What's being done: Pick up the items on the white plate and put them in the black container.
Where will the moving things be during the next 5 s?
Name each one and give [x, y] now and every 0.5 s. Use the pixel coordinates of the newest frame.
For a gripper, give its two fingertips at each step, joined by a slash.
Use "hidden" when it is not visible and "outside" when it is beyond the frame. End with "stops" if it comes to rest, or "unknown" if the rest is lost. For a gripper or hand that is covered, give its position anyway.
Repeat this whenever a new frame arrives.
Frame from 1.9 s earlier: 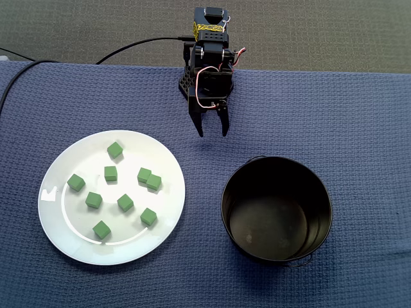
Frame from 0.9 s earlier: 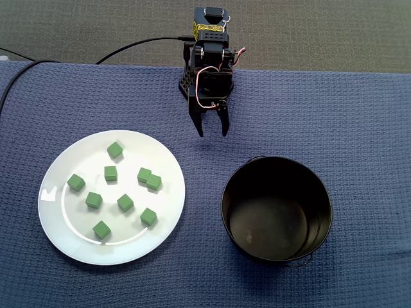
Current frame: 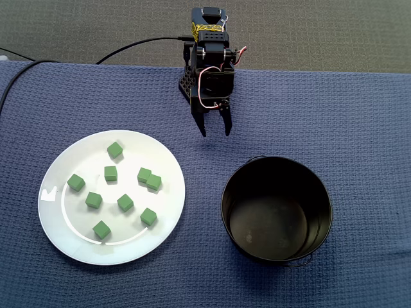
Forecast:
green cube: [154, 182] [154, 182] [154, 182] [154, 182] [154, 182] hidden hidden [155, 169] [231, 165] [274, 194] [280, 207]
gripper: [203, 132]/[214, 133] [206, 130]/[217, 132] [183, 134]/[188, 142] [163, 148]/[153, 165] [163, 167]/[154, 183] [165, 172]/[159, 182] [160, 172]/[158, 176] [159, 168]/[158, 169] [237, 160]/[238, 161] [268, 189]/[270, 190] [231, 179]/[236, 188]

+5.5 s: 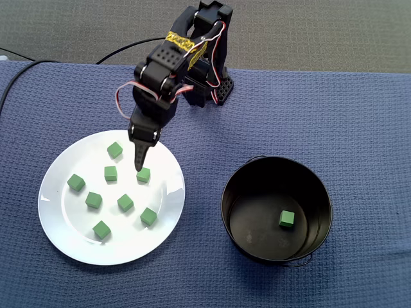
green cube: [143, 175] [143, 175] [143, 174] [159, 176] [238, 188] [269, 198] [260, 210] [257, 214] stops
gripper: [146, 152]/[141, 161] [144, 161]/[139, 171] [145, 165]/[142, 172] [145, 163]/[144, 165] [258, 173]/[259, 174] [262, 195]/[264, 197] [230, 166]/[256, 194] [132, 114]/[105, 154] [118, 128]/[93, 151] [123, 140]/[114, 148] [121, 142]/[119, 144]

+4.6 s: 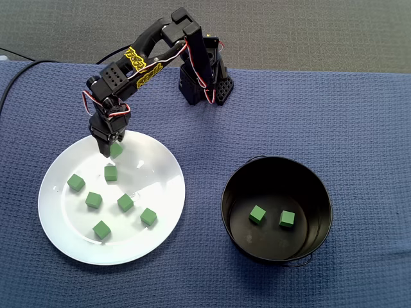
green cube: [115, 150] [118, 148] [125, 153] [252, 197] [272, 211] stops
green cube: [110, 173] [110, 173] [110, 173] [110, 173] [110, 173] [110, 173] [110, 173] [111, 173] [114, 173] [116, 173] [159, 182]
gripper: [122, 141]/[115, 148] [121, 142]/[119, 143] [119, 148]/[118, 149] [263, 197]/[265, 198] [272, 196]/[287, 214] [129, 157]/[128, 176] [89, 146]/[86, 162] [106, 162]/[106, 176] [104, 168]/[105, 178] [109, 169]/[109, 171] [126, 154]/[125, 155]

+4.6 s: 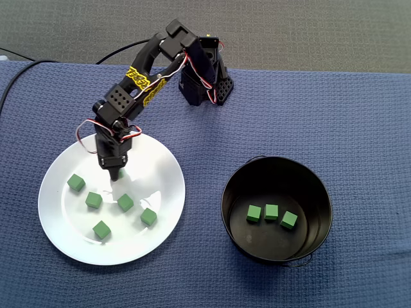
green cube: [117, 173] [169, 184] [221, 196] [263, 204] [264, 200] [264, 196] stops
green cube: [148, 217] [148, 217] [148, 217] [148, 217] [148, 217] [148, 217] [148, 217] [148, 217] hidden [183, 189] [275, 186]
gripper: [112, 168]/[112, 170] [164, 153]/[165, 154] [253, 191]/[254, 193] [256, 194]/[265, 206] [160, 155]/[153, 166] [133, 172]/[115, 186] [158, 197]/[146, 216] [156, 207]/[146, 221] [159, 207]/[158, 209] [182, 182]/[182, 183] [268, 187]/[269, 188]

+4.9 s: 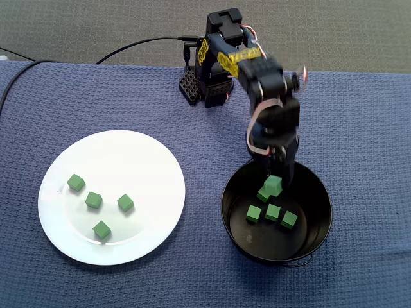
green cube: [274, 185] [278, 190] [283, 195] [288, 200] stops
gripper: [270, 183]/[271, 184] [267, 188]/[281, 198] [158, 152]/[155, 164] [113, 162]/[91, 172] [133, 186]/[116, 198] [140, 196]/[133, 202] [137, 196]/[137, 196] [135, 191]/[122, 201] [133, 187]/[124, 194] [133, 187]/[130, 190] [135, 192]/[130, 196]

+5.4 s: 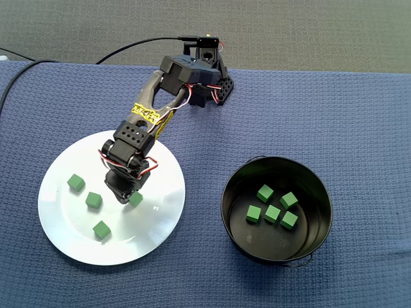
green cube: [135, 198] [203, 201] [270, 203] [274, 207] stops
green cube: [94, 200] [94, 200] [94, 200] [94, 200] [94, 200] [94, 200] [120, 194] [185, 179] [250, 163] [279, 203] [284, 234]
gripper: [138, 190]/[136, 191] [233, 169]/[234, 170] [264, 200]/[268, 204] [200, 163]/[207, 179] [97, 166]/[85, 183] [102, 182]/[91, 201] [100, 187]/[95, 196] [100, 185]/[98, 186] [212, 157]/[213, 158] [272, 199]/[274, 201] [271, 193]/[286, 209]

